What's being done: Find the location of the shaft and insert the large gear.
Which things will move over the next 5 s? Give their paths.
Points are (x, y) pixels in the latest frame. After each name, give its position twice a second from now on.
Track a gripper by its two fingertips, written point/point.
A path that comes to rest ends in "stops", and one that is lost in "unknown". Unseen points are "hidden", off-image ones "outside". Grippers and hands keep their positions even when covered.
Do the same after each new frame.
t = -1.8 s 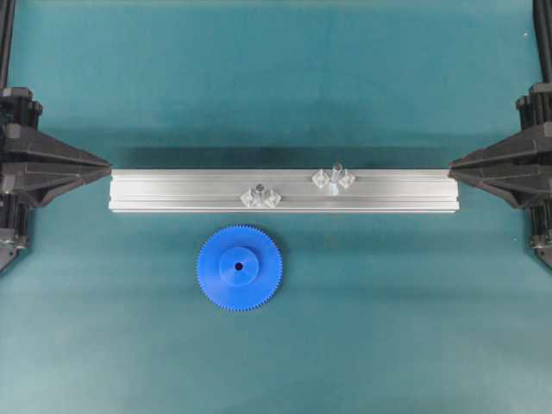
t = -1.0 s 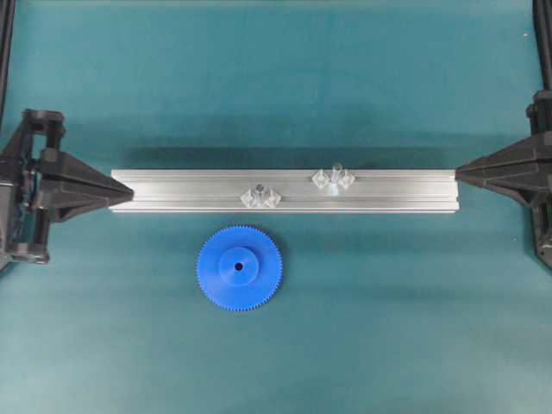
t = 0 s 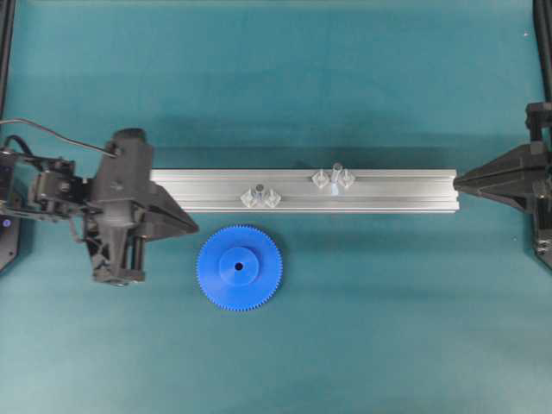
left gripper: (198, 226)/(198, 230) (214, 239)/(213, 243) (226, 245)/(224, 257) (236, 246)/(233, 272) (239, 245)/(235, 280) (241, 243)/(236, 286) stops

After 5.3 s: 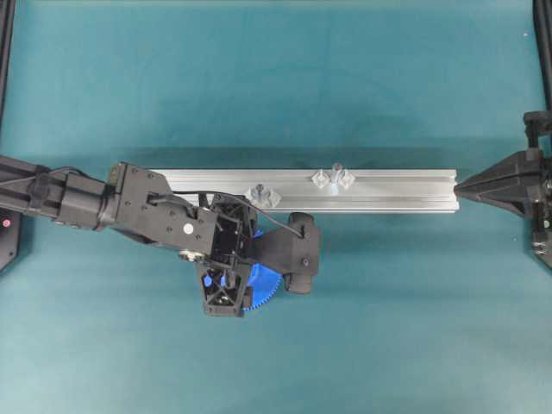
large blue gear: (239, 267) (239, 267) (239, 267) (239, 266) (256, 255) (279, 234) (299, 206) (325, 181) (342, 166) stops
left gripper: (242, 246)/(236, 289) (241, 250)/(236, 284) (241, 250)/(236, 283) (241, 249)/(236, 283) (259, 238)/(254, 272) (281, 217)/(276, 251) (303, 189)/(295, 223) (328, 164)/(320, 198) (346, 148)/(338, 183) stops

